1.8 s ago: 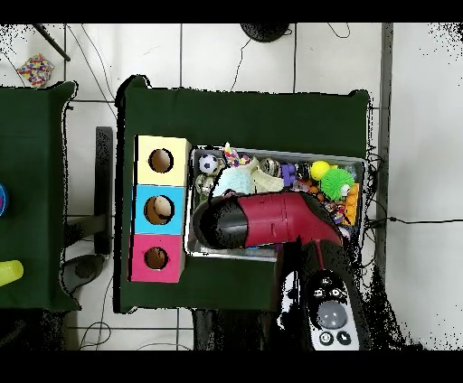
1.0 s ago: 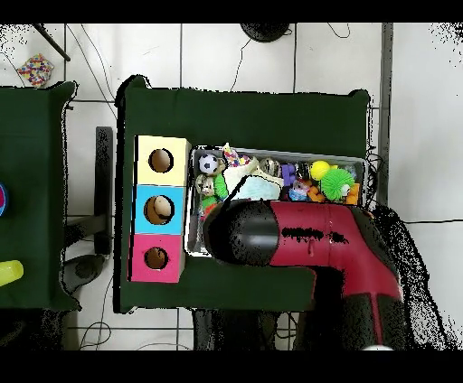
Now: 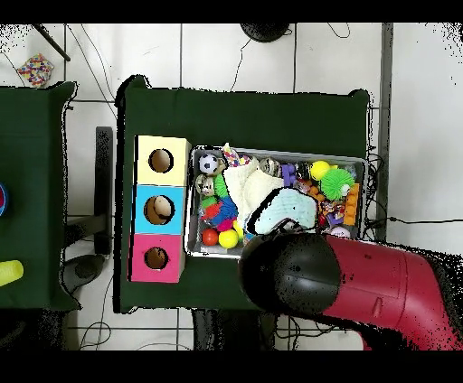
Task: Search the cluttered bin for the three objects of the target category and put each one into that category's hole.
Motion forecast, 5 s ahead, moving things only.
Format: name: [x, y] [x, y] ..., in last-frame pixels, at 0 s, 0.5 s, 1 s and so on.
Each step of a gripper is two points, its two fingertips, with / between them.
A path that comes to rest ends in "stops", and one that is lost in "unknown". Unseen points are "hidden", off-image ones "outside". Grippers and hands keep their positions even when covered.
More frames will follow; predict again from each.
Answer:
light blue cloth: [285, 213] [271, 241] [260, 263] [242, 279] [221, 294] [223, 288] stops
gripper: [305, 239]/[305, 239] [290, 266]/[290, 266] [274, 286]/[274, 286] [255, 299]/[255, 299] [227, 312]/[234, 316] [218, 324]/[233, 332] [223, 312]/[238, 320] [231, 267]/[246, 275] [228, 243]/[243, 250] [230, 229]/[244, 236] [230, 226]/[244, 233]

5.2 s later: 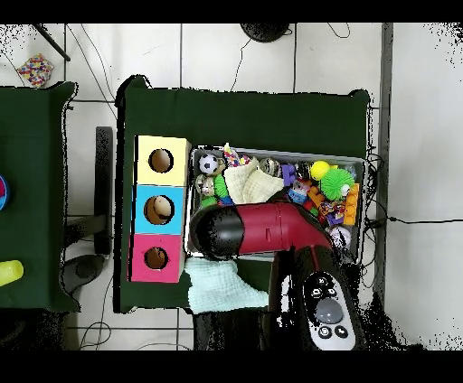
gripper: [230, 224]/[244, 230] [234, 203]/[249, 210] [240, 170]/[254, 177] [254, 160]/[268, 167] [257, 171]/[270, 177] [249, 175]/[263, 179] [239, 176]/[252, 180] [230, 183]/[243, 186] [233, 182]/[234, 182] stops

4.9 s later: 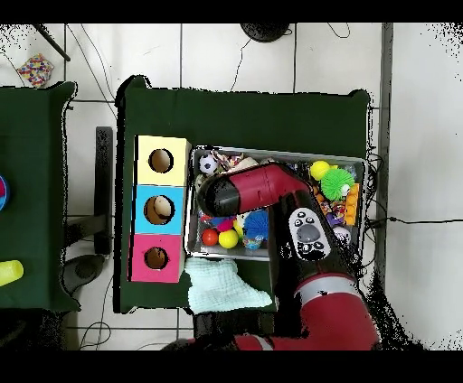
gripper: [234, 182]/[234, 182] [230, 184]/[244, 187] [235, 183]/[249, 187] [232, 180]/[247, 183] [227, 179]/[241, 183] [220, 193]/[234, 196] [222, 200]/[236, 201] [234, 200]/[234, 200] [235, 198]/[235, 198] [238, 201]/[238, 201] [248, 211]/[248, 211]

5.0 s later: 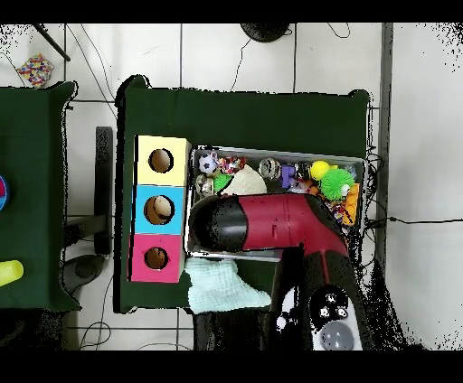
cream cloth: [243, 191] [246, 214] [249, 246] [250, 276] [242, 284] [233, 269] [229, 244] [225, 228] [225, 228] [229, 214] [232, 202]
small blue spiky ball: hidden [223, 231] [221, 253] [220, 285] [216, 294] [209, 276] [205, 262] hidden hidden [207, 213] [207, 208]
gripper: [248, 209]/[248, 209] [249, 230]/[249, 230] [247, 271]/[247, 271] [243, 305]/[243, 305] [230, 316]/[230, 316] [225, 299]/[225, 299] [218, 266]/[218, 266] [216, 249]/[216, 249] [216, 247]/[216, 247] [223, 228]/[223, 228] [225, 219]/[225, 219]

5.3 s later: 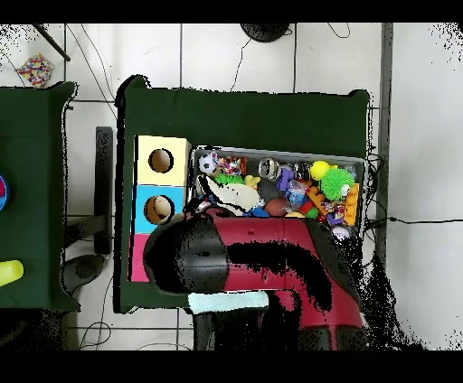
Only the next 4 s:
cream cloth: [232, 197] [239, 182] stops
small blue spiky ball: [208, 202] [215, 193] [216, 194] hidden hidden hidden hidden hidden hidden
purple toy block: [285, 178] [285, 178] [285, 178] [284, 179] [281, 183] [278, 186] stops
gripper: [229, 208]/[229, 208] [236, 189]/[236, 189] [234, 198]/[234, 198] [222, 202]/[237, 207] [216, 200]/[232, 204] [226, 195]/[242, 201] [239, 191]/[255, 198] [245, 184]/[261, 191] [244, 176]/[260, 183]

